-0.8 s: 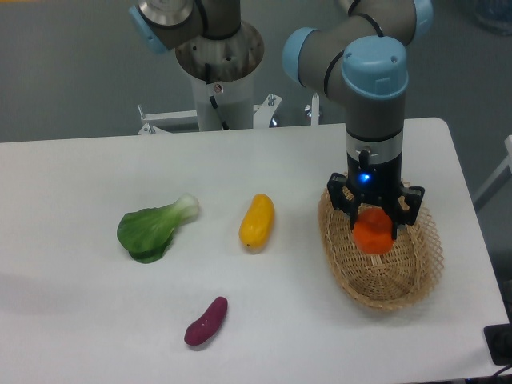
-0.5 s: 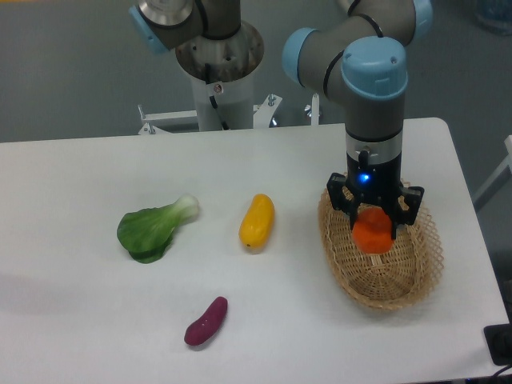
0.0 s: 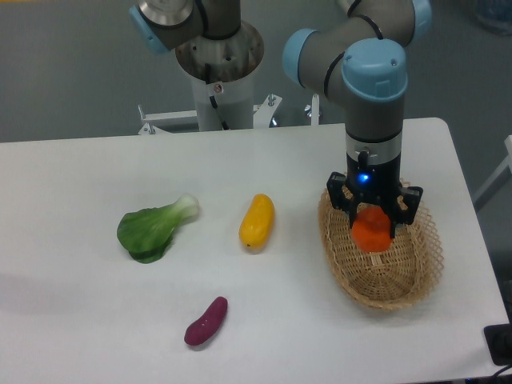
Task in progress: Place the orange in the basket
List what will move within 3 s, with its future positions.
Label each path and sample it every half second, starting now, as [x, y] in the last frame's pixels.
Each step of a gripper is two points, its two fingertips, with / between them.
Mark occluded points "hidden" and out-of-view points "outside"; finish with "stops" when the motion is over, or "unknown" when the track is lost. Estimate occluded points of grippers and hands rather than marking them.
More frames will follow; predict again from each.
gripper: [388, 232]/[358, 226] [385, 213]/[359, 204] [393, 225]/[368, 217] [379, 227]/[354, 221] [398, 228]/[355, 219] [420, 229]/[374, 216] [425, 202]/[378, 184]

